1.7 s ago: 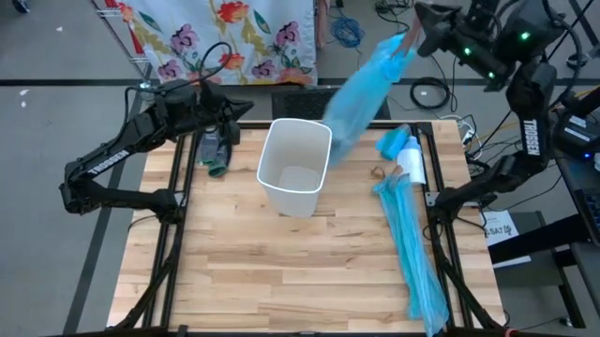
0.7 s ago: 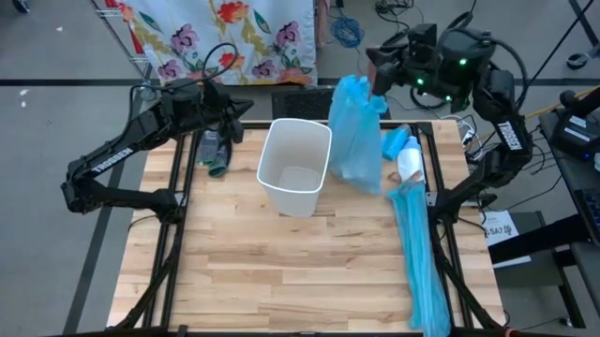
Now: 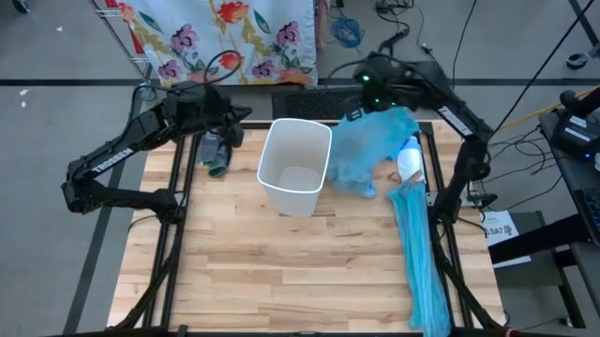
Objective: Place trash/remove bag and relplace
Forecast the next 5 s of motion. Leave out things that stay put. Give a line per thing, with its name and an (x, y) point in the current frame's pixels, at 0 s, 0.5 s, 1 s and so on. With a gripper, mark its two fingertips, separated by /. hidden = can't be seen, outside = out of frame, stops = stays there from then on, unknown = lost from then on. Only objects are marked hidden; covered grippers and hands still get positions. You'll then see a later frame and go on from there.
filled blue trash bag: (364, 148) (363, 156) (360, 161) (358, 163) (358, 168) (359, 170) stops
robot's left gripper: (251, 109)/(251, 109) (245, 116)/(245, 116) (243, 115)/(243, 115) (243, 115)/(243, 115) (243, 115)/(243, 115) (243, 115)/(243, 115) (243, 115)/(243, 115) (243, 115)/(243, 115) (241, 121)/(241, 121) (240, 125)/(240, 125) (239, 126)/(239, 126)
robot's right gripper: (363, 101)/(363, 101) (357, 114)/(357, 114) (341, 138)/(341, 138) (354, 149)/(354, 149) (340, 158)/(340, 158) (339, 157)/(343, 154) (348, 163)/(353, 161) (354, 149)/(360, 146) (345, 164)/(351, 161) (356, 157)/(363, 155) (366, 161)/(374, 159)

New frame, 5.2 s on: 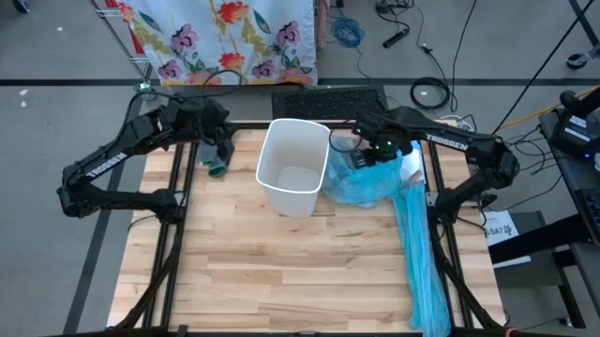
empty blue trash bag: (420, 257) (420, 257) (420, 257) (420, 258) (419, 259) (417, 260) (408, 257) (392, 231) (395, 163) (397, 94) (388, 55)
robot's right gripper: (369, 164)/(377, 162) (389, 177)/(399, 174) (398, 204)/(419, 201) (396, 208)/(417, 209) (393, 210)/(410, 210) (394, 217)/(396, 217) (397, 221)/(397, 221) (377, 200)/(377, 200) (370, 158)/(370, 158) (390, 91)/(390, 91) (401, 48)/(401, 48)

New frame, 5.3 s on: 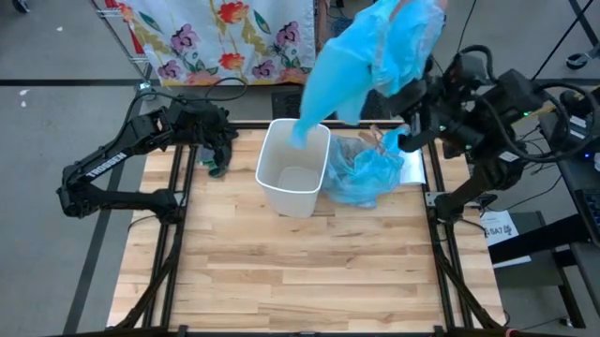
empty blue trash bag: (372, 58) (319, 107) (327, 103) (322, 124) (311, 139) (301, 146) (292, 153) stops
robot's left gripper: (238, 135)/(238, 135) (237, 136)/(237, 136) (235, 138)/(235, 138) (235, 139)/(235, 139) (242, 141)/(242, 141) (244, 145)/(244, 145) (255, 133)/(255, 133) (265, 139)/(265, 139) (271, 139)/(271, 139) (279, 147)/(279, 147) (284, 148)/(284, 148)
robot's right gripper: (371, 62)/(371, 62) (339, 91)/(339, 91) (356, 72)/(356, 72) (338, 120)/(338, 120) (293, 146)/(293, 146) (293, 152)/(293, 152) (296, 153)/(296, 153) (296, 147)/(296, 147) (295, 149)/(297, 144) stops

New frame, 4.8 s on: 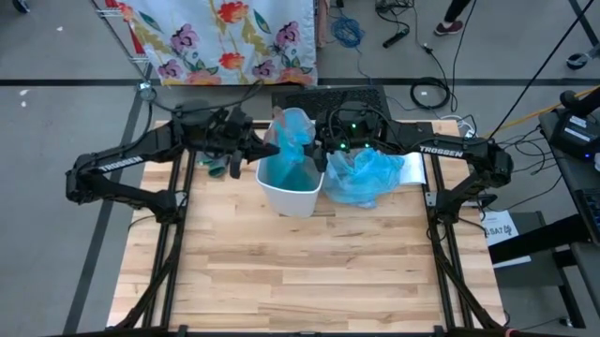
robot's left gripper: (279, 151)/(279, 151) (285, 145)/(283, 151) (274, 135)/(275, 142) (276, 137)/(280, 143) (279, 134)/(282, 139) (279, 133)/(280, 133) (278, 136)/(278, 136) (258, 136)/(258, 136) (253, 141)/(253, 141) (254, 142)/(254, 142) (251, 132)/(251, 132)
robot's right gripper: (294, 148)/(297, 139) (294, 148)/(297, 139) (294, 148)/(298, 140) (294, 148)/(297, 139) (293, 150)/(296, 141) (308, 154)/(312, 147) (315, 140)/(318, 132) (331, 104)/(338, 100) (327, 120)/(330, 116) (308, 121)/(308, 121) (319, 157)/(319, 157)

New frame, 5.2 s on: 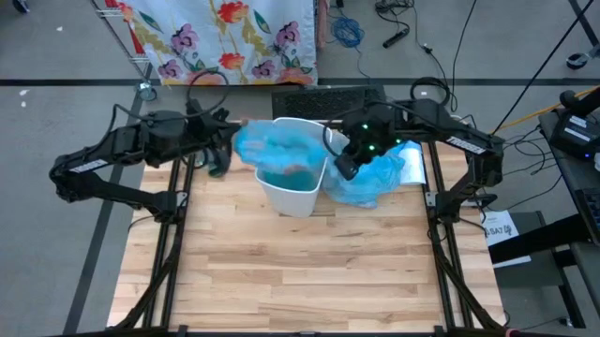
empty blue trash bag: (282, 153) (278, 150) (285, 154) (295, 149) stops
robot's left gripper: (242, 125)/(242, 125) (238, 127)/(238, 127) (251, 137)/(251, 137) (252, 158)/(252, 159) (250, 155)/(250, 155) (282, 149)/(282, 149) (276, 133)/(276, 133) (260, 151)/(260, 151) (260, 161)/(260, 161) (271, 139)/(271, 139) (284, 134)/(284, 134)
robot's right gripper: (334, 164)/(334, 164) (324, 148)/(324, 148) (306, 145)/(306, 145) (320, 124)/(320, 124) (312, 126)/(312, 126) (308, 135)/(308, 135) (321, 160)/(321, 160) (326, 138)/(326, 138) (331, 128)/(331, 128) (326, 129)/(326, 129) (325, 135)/(325, 135)

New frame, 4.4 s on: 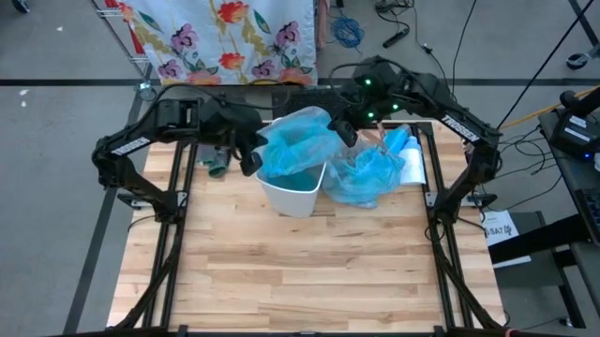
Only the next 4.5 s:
empty blue trash bag: (296, 148) (294, 148) (292, 147) (290, 143) (291, 145) (297, 152) (303, 158) stops
white plastic bin: (293, 167) (293, 167) (293, 167) (293, 167) (294, 168) (300, 172) (311, 181) stops
robot's left gripper: (265, 143)/(265, 143) (281, 135)/(281, 135) (290, 128)/(290, 128) (273, 121)/(273, 121) (265, 126)/(265, 126) (270, 145)/(270, 145) (272, 152)/(272, 152) (262, 134)/(262, 134) (260, 149)/(260, 149) (263, 157)/(263, 157)
robot's right gripper: (330, 128)/(330, 128) (323, 134)/(323, 134) (327, 129)/(327, 129) (327, 134)/(327, 134) (334, 131)/(334, 131) (338, 148)/(338, 148) (343, 144)/(343, 144) (346, 140)/(346, 140) (345, 140)/(345, 140) (344, 144)/(344, 144)

